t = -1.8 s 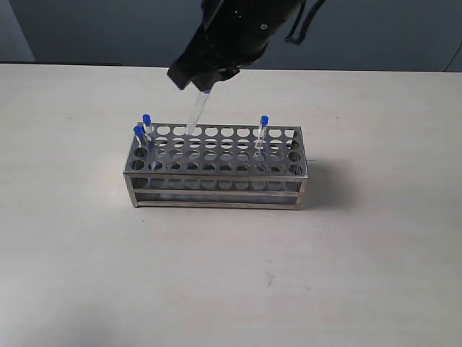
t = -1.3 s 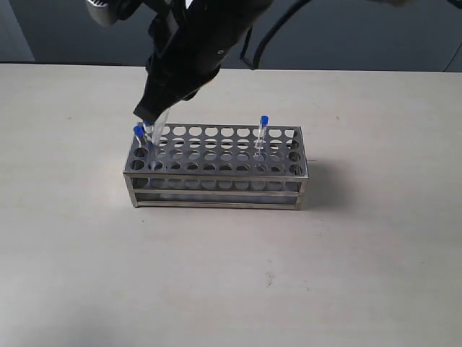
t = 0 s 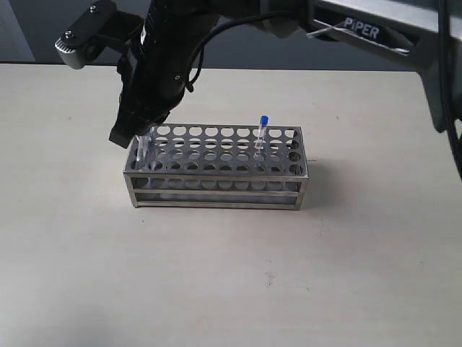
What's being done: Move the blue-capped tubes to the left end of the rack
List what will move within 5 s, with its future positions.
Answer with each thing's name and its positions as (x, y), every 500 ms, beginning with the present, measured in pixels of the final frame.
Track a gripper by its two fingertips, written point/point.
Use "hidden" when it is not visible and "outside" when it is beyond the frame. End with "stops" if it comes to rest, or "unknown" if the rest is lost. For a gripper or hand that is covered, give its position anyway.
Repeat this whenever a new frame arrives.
blue-capped clear tube: (143, 147) (141, 152) (139, 156) (138, 162) (139, 168) stops
robot's right gripper: (137, 129)/(141, 122) (133, 134)/(137, 127) (131, 135)/(135, 127) (130, 145)/(134, 138) (128, 146)/(134, 139) (125, 141)/(141, 121) (170, 94)/(190, 78) (246, 100)/(265, 90) (255, 119)/(273, 110) (254, 119)/(272, 111) (254, 129)/(272, 121)

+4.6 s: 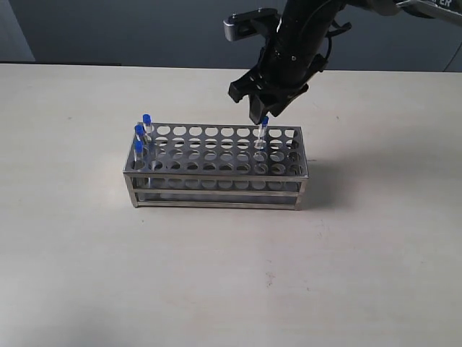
blue-capped clear tube: (261, 142) (261, 142) (261, 142) (249, 125) (237, 107) (192, 116) (139, 139) (135, 143) (138, 141) (138, 144) (140, 152)
robot's right gripper: (253, 121)/(272, 112) (254, 131)/(272, 123) (260, 130)/(267, 126) (262, 103)/(270, 99) (259, 76)/(267, 73) (163, 104)/(170, 98) (141, 120)/(148, 113) (133, 124)/(141, 118) (138, 123)/(146, 117) (138, 127)/(146, 121) (137, 139)/(145, 132)

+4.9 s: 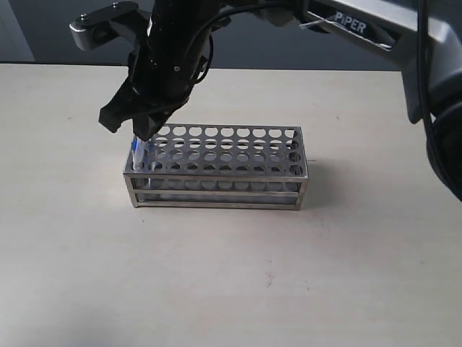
blue-capped clear tube: (141, 151) (138, 153) (137, 139) (157, 127) (150, 142) (145, 147) (143, 149) (146, 160) (146, 163) stops
robot's right gripper: (139, 137)/(147, 131) (135, 140)/(143, 134) (135, 121)/(143, 114) (152, 112)/(160, 105) (145, 132)/(152, 125) (141, 124)/(148, 116) (142, 133)/(148, 125) (142, 142)/(148, 135) (141, 146)/(147, 139) (132, 149)/(149, 131) (128, 119)/(146, 101)

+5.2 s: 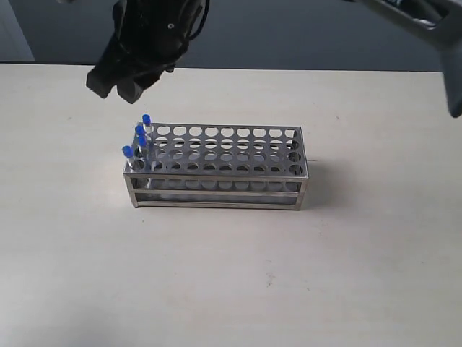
robot's right gripper: (124, 95)/(144, 77) outside outside outside outside outside outside outside stops

